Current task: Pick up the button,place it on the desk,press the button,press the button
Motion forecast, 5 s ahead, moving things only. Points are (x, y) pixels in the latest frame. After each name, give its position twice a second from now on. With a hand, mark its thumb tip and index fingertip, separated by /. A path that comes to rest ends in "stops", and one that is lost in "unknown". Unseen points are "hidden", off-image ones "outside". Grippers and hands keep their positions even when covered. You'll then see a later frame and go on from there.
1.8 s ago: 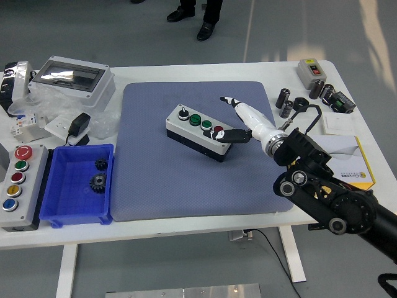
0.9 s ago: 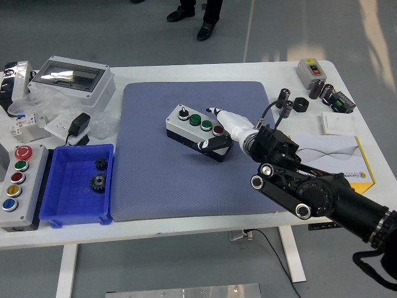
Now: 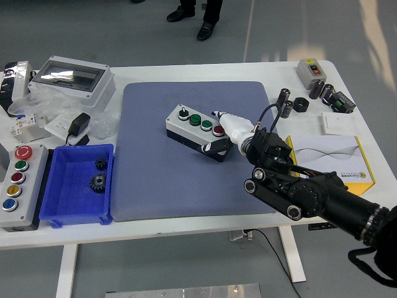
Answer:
grey four-button control box: (200, 132) (199, 133) (201, 134) (202, 134) (200, 129) (197, 132) (197, 158) (201, 165) (203, 166) stops
white and black robot hand: (198, 148)/(212, 113) (197, 154)/(212, 117) (201, 153)/(215, 118) (204, 152)/(217, 120) (204, 147)/(216, 113) (203, 152)/(211, 115) (207, 176)/(208, 138) (211, 182)/(211, 144) (213, 182)/(213, 145) (215, 182)/(213, 145) (217, 181)/(214, 145)

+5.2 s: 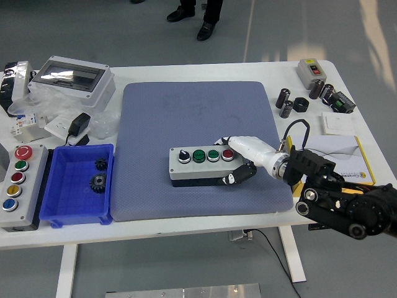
grey four-button control box: (207, 165) (208, 165) (211, 164) (212, 159) (213, 155) stops
white and black robot hand: (218, 181)/(215, 145) (220, 181)/(217, 145) (221, 179)/(216, 139) (223, 171)/(216, 134) (224, 165)/(217, 132) (225, 163)/(218, 130) (230, 150)/(225, 115) (242, 126)/(236, 89) (238, 130)/(229, 108) (232, 139)/(222, 134) (230, 148)/(221, 143)

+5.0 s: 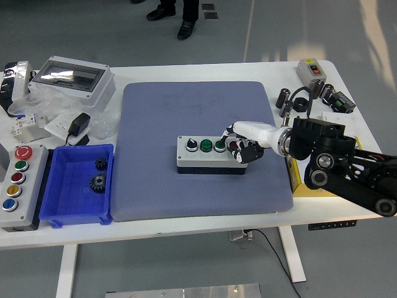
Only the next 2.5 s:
white and black robot hand: (230, 148)/(221, 143) (231, 148)/(223, 143) (231, 138)/(221, 136) (243, 109)/(231, 102) (272, 86)/(269, 73) (298, 110)/(290, 87)

